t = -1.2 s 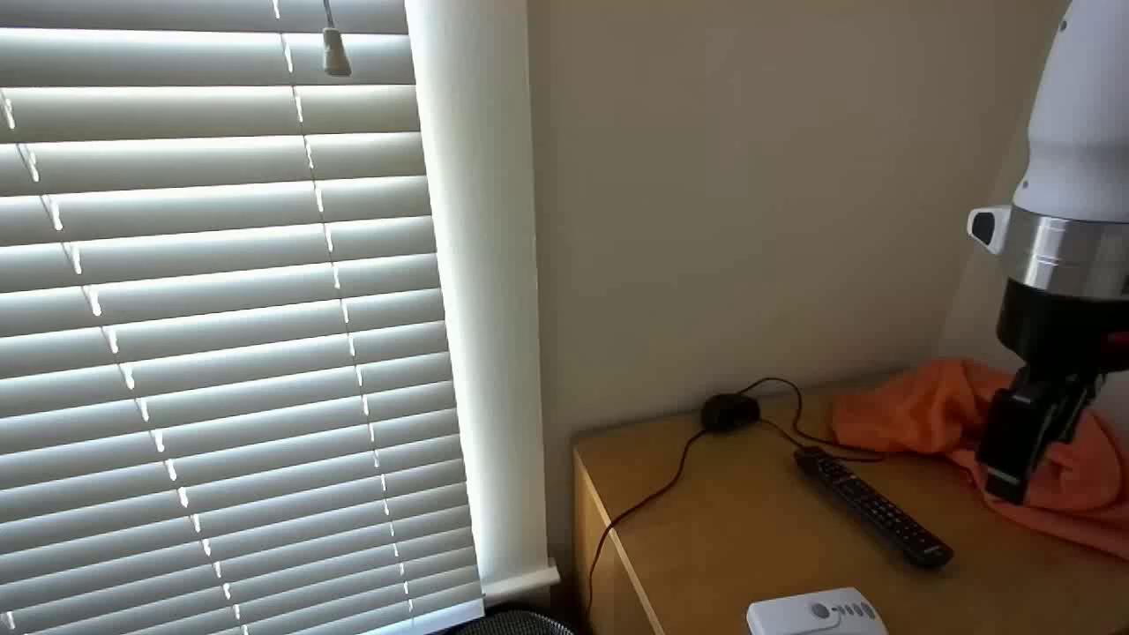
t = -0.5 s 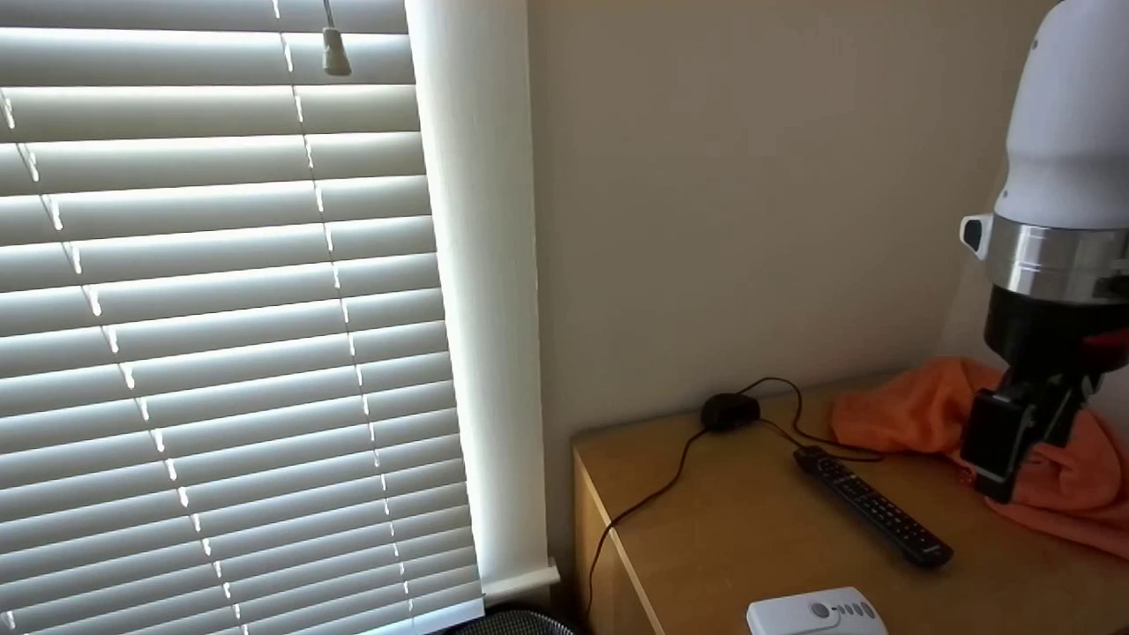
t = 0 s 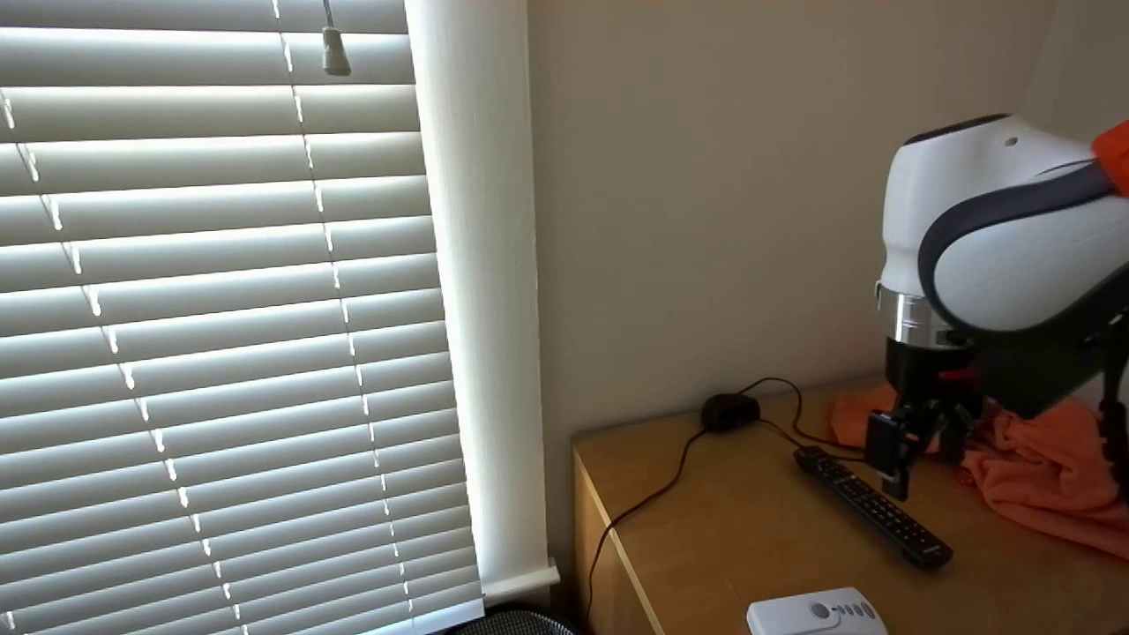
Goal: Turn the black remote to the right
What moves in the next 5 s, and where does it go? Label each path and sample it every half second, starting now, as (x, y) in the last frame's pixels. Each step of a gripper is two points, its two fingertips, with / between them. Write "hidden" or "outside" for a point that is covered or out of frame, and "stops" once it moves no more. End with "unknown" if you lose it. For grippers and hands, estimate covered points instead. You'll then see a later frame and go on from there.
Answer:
black remote: (871, 506) (871, 506) (871, 506) (871, 506) (871, 506) (868, 505) (858, 502) (853, 497) (852, 492) stops
gripper: (950, 458)/(899, 494) (893, 471)/(839, 489) (884, 472)/(829, 487) (872, 471)/(821, 482) (867, 478)/(824, 487) (857, 484)/(827, 490) (867, 486)/(829, 482) (872, 484)/(831, 472) (880, 495)/(841, 478) (876, 494)/(843, 474) (888, 490)/(834, 457)

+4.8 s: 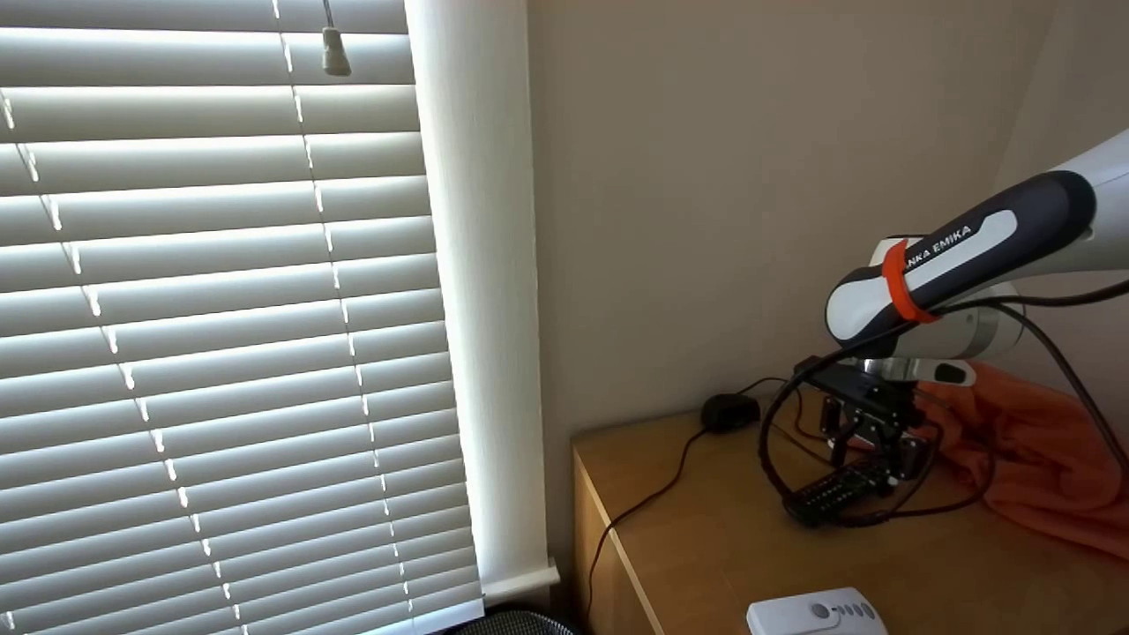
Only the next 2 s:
gripper: (884, 495)/(840, 468) (882, 466)/(823, 434) (894, 446)/(824, 426) (903, 450)/(833, 446) (890, 448)/(831, 458)

